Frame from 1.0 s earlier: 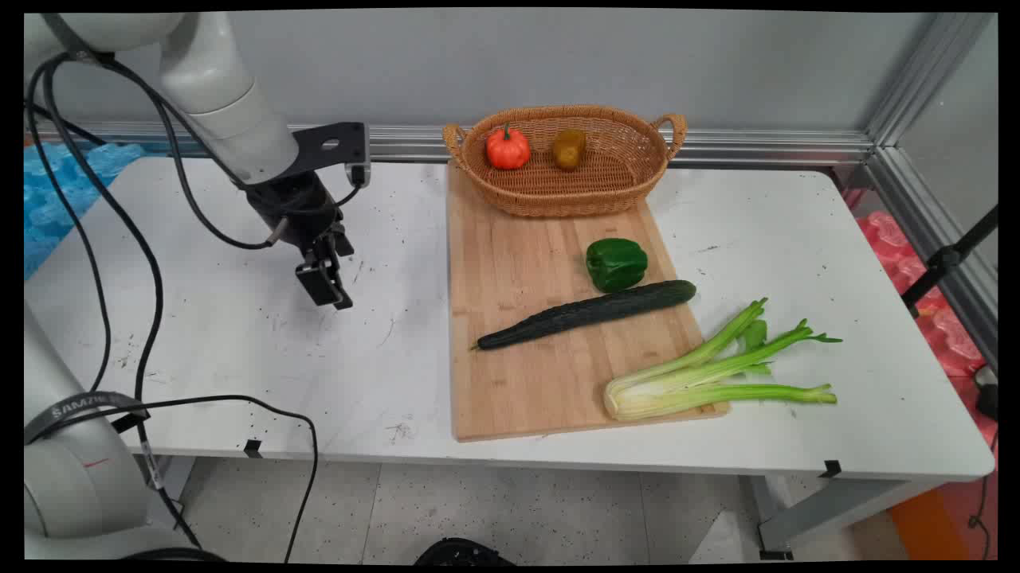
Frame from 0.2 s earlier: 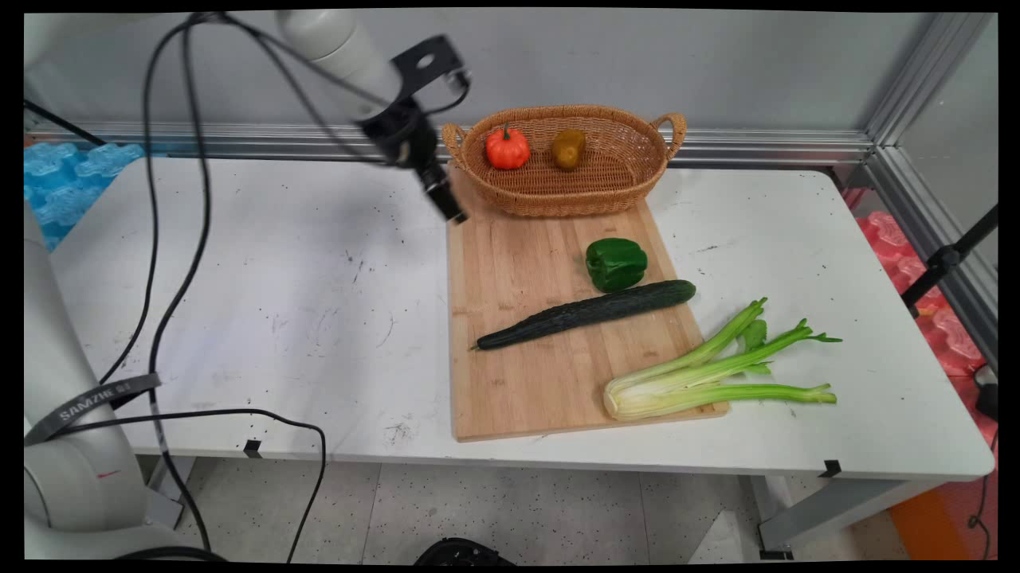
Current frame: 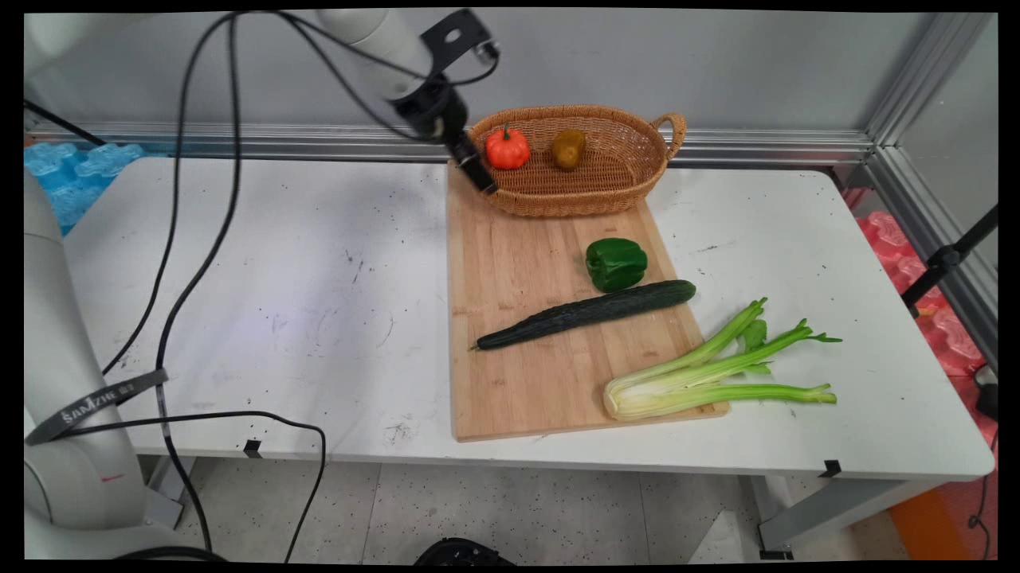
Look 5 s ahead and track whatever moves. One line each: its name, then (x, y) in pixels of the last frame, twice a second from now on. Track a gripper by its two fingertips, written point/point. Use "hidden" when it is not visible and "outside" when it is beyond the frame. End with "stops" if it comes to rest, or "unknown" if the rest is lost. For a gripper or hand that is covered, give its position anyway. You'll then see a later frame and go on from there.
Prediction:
yellow-brown mango: (569, 148) (569, 148) (569, 148) (569, 148) (571, 148) (577, 147) (600, 134) (627, 134) (628, 156) (595, 188) (553, 222)
black robot gripper: (492, 191)/(481, 169) (538, 160)/(528, 141) (574, 146)/(563, 129) (583, 148)/(571, 131) (582, 153)/(571, 137) (591, 147)/(579, 134) (612, 137)/(602, 123) (637, 140)/(628, 123) (635, 163)/(628, 143) (599, 198)/(594, 175) (553, 235)/(549, 211)

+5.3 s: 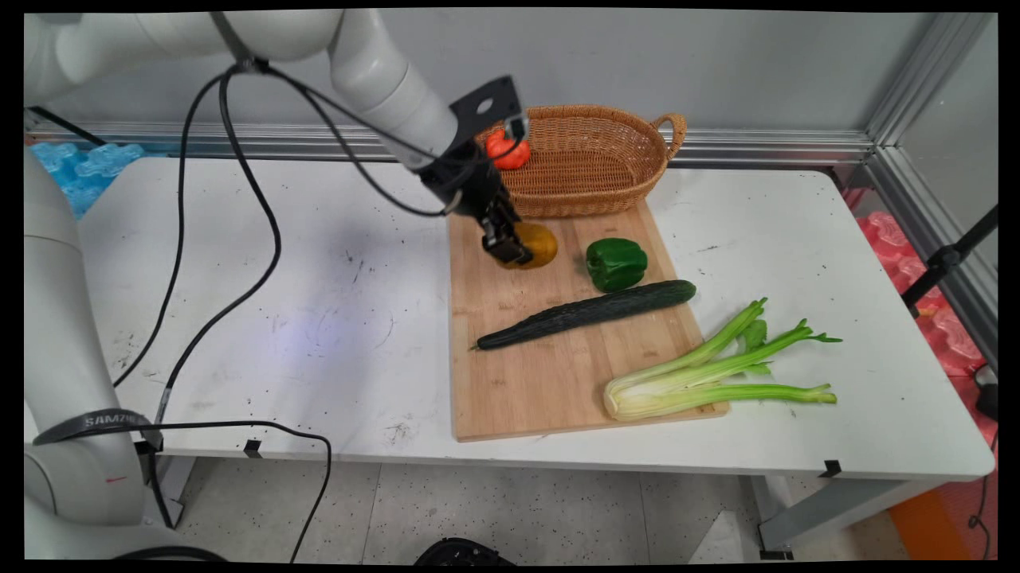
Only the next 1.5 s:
yellow-brown mango: (524, 245) (527, 256) (530, 267) (532, 277)
black robot gripper: (523, 259)/(520, 234) (524, 271)/(522, 243) (526, 282)/(524, 252) (528, 293)/(526, 261)

